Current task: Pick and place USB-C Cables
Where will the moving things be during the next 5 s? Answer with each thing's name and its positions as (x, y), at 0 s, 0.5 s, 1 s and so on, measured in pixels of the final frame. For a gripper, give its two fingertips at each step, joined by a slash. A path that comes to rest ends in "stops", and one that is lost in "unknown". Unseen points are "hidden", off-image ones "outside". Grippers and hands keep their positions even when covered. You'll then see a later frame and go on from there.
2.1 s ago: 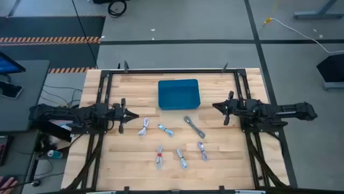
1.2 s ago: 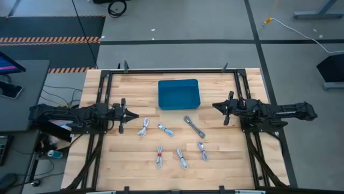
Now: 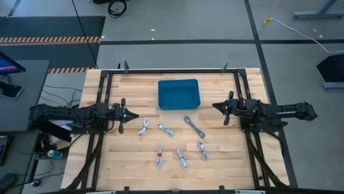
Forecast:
robot's left gripper: (139, 116)/(139, 117) (139, 115)/(139, 116) (132, 96)/(132, 96) (132, 95)/(131, 95) (133, 92)/(134, 95) (135, 97)/(140, 101) (140, 113)/(146, 116) (140, 122)/(146, 124) (142, 125)/(148, 128) (142, 127)/(148, 130) (144, 128)/(145, 128)
robot's right gripper: (212, 105)/(212, 104) (212, 104)/(212, 103) (218, 97)/(218, 96) (225, 89)/(225, 89) (228, 87)/(227, 86) (236, 80)/(235, 76) (244, 75)/(243, 70) (242, 77)/(241, 72) stops

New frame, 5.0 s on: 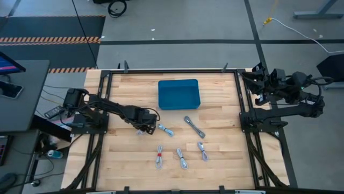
white coiled cable: (143, 126) (162, 108) (167, 77) (170, 84) (176, 95) (175, 98) (175, 98) (174, 99) (174, 100) (174, 100) hidden
robot's left gripper: (144, 128)/(145, 128) (163, 111)/(164, 112) (168, 78)/(169, 80) (173, 84)/(173, 85) (175, 96)/(175, 97) (175, 99)/(175, 100) (174, 101)/(174, 102) (174, 101)/(174, 102) (174, 92)/(174, 99) (175, 96)/(175, 102) (173, 117)/(171, 124)

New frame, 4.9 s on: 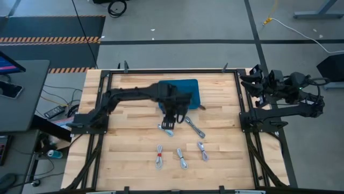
long grey bundled cable: (195, 127) (195, 127) (195, 127) (195, 127) (195, 127) (194, 126) (194, 125) (191, 124) (187, 120) (187, 102) (187, 84)
robot's left gripper: (173, 116)/(172, 122) (166, 124)/(166, 131) (162, 118)/(163, 125) (161, 111)/(162, 117) (146, 84)/(148, 91) (126, 69)/(130, 76) stops
robot's right gripper: (239, 82)/(238, 77) (238, 92)/(236, 87) (221, 114)/(221, 111) (214, 132)/(215, 129) (203, 136)/(205, 133) (202, 138)/(204, 134) (200, 137)/(203, 132) (202, 134)/(202, 133) (196, 130)/(196, 129) (205, 101)/(205, 100) (200, 88)/(200, 87)

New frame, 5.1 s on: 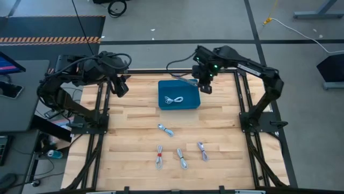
long grey bundled cable: (187, 81) (180, 85) (178, 90) (179, 88) (178, 91) (180, 95) stops
robot's right gripper: (198, 87)/(198, 86) (190, 92)/(190, 92) (189, 94)/(189, 93) (190, 91)/(190, 90) (191, 93)/(191, 93) (191, 93)/(190, 92) (191, 94)/(191, 92) (189, 109)/(189, 107) (202, 127)/(202, 125) (203, 150)/(208, 146) (202, 154)/(207, 150)

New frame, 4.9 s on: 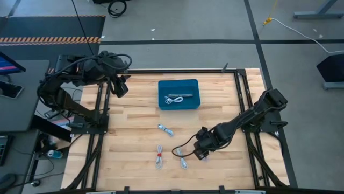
lavender coiled cable: (203, 151) (203, 151) (204, 150) (202, 134) (197, 110) (194, 97) (195, 96) (198, 91) stops
robot's left gripper: (127, 69)/(130, 76) (127, 69)/(130, 76) (127, 69)/(131, 76) (140, 69)/(143, 76) (163, 79)/(164, 86) (188, 95)/(188, 101) (193, 91)/(193, 97) (191, 83)/(191, 89) (192, 81)/(192, 88) (200, 86)/(199, 93) (202, 84)/(202, 91)
robot's right gripper: (203, 153)/(209, 149) (202, 156)/(208, 152) (206, 155)/(207, 154) (195, 137)/(195, 137) (196, 102)/(197, 102) (193, 103)/(194, 102) (195, 103)/(195, 102) (200, 94)/(200, 94) (199, 94)/(200, 93) (198, 94)/(198, 94) (197, 95)/(197, 95)

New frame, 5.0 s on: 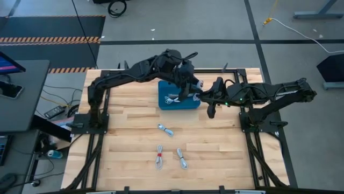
lavender coiled cable: (198, 91) (198, 91) (196, 89) (179, 83) (173, 83) (170, 85) (169, 88) (170, 90) (170, 93) (171, 91) hidden
robot's left gripper: (202, 84)/(202, 91) (203, 87)/(203, 88) (201, 86)/(201, 88) (184, 81)/(184, 83) (181, 96)/(181, 97) (175, 89)/(174, 90) (173, 89)/(173, 90) (174, 91)/(174, 92) (174, 90)/(174, 93) (174, 91)/(174, 93) (171, 110)/(171, 111)
robot's right gripper: (197, 95)/(197, 95) (196, 95)/(196, 94) (197, 101)/(199, 93) (212, 97)/(214, 89) (210, 99)/(212, 92) (210, 100)/(212, 93) (210, 100)/(212, 93) (209, 100)/(211, 93) (209, 100)/(211, 93) (209, 100)/(211, 93) (209, 103)/(210, 96)

